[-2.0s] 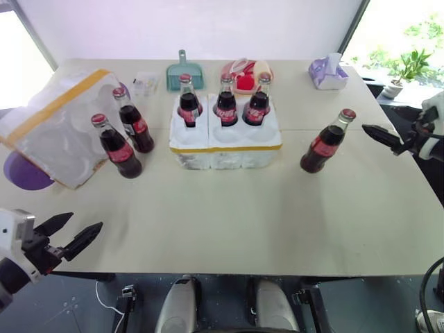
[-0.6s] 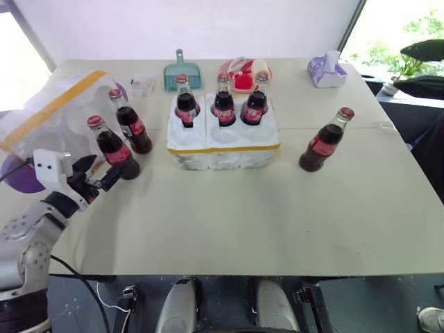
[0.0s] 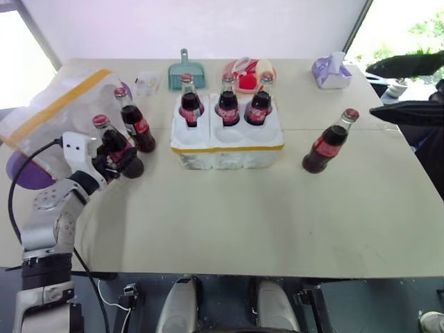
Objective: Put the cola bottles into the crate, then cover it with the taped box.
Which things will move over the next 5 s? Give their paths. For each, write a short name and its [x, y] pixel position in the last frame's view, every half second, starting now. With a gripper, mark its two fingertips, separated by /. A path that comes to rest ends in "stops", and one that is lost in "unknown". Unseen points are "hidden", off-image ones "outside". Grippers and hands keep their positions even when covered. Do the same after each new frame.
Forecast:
glass cola bottle: [119, 150] [147, 146] [193, 128] [230, 125] stops
glass cola bottle: [135, 124] [142, 121] [139, 121] [137, 122] [137, 122] [137, 122] [138, 123] [140, 124] [161, 124] [182, 124] [191, 123]
left gripper: [111, 141]/[137, 149] [151, 138]/[170, 159] [196, 122]/[213, 140] [228, 114]/[248, 137] [137, 101]/[167, 117] [125, 110]/[149, 117] [132, 120]/[152, 125] [136, 123]/[155, 129] [157, 118]/[177, 128] [179, 114]/[199, 126] [178, 107]/[200, 122]
right gripper: [366, 69]/[369, 111] [358, 78]/[361, 117] [355, 80]/[351, 115] [348, 81]/[339, 112] [343, 84]/[334, 114] [341, 75]/[334, 108] [339, 76]/[330, 108] [339, 81]/[329, 112] [341, 84]/[330, 113] [344, 86]/[331, 115] [359, 96]/[343, 121]

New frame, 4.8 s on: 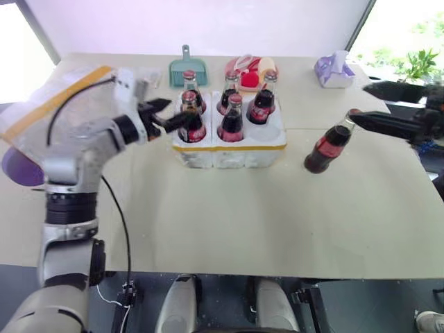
glass cola bottle: [230, 125] [230, 125] [230, 125] [230, 125] [227, 124] [223, 123] [223, 123] [219, 123] stops
glass cola bottle: [191, 123] [191, 123] [191, 123] [191, 123] [188, 124] [183, 124] [182, 124] [178, 125] [173, 126] [171, 126] [176, 125]
glass cola bottle: [329, 145] [329, 145] [329, 145] [328, 144] [320, 116] [290, 91] [258, 121] [254, 121] [250, 121] [248, 121] [252, 121]
white foam box with yellow tape: [64, 123] [64, 123] [64, 123] [64, 123] [61, 124] [57, 125] [56, 125] [53, 128] [50, 130] [49, 130] [52, 118]
left gripper: [171, 101]/[196, 112] [187, 116]/[207, 136] [202, 131]/[217, 159] [212, 139]/[224, 172] [212, 136]/[225, 169] [207, 132]/[221, 164] [203, 129]/[219, 160] outside outside outside outside
right gripper: [362, 88]/[348, 117] [354, 108]/[335, 127] [346, 128]/[323, 138] [338, 138]/[313, 142] [324, 107]/[301, 112] [292, 83]/[269, 92] [266, 108]/[245, 126] [282, 84]/[271, 110] [299, 60]/[297, 94] [312, 50]/[313, 89] [319, 62]/[318, 101]

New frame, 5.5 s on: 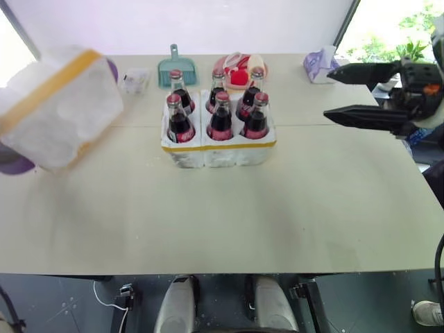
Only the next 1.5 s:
white foam box with yellow tape: [54, 107] [122, 19] [204, 52] [221, 87]
left gripper: outside [125, 17]/[132, 35] [150, 55]/[154, 71] [170, 84]/[173, 100]
right gripper: [326, 75]/[323, 114] [324, 85]/[319, 121] [328, 86]/[319, 121] [330, 86]/[320, 120]

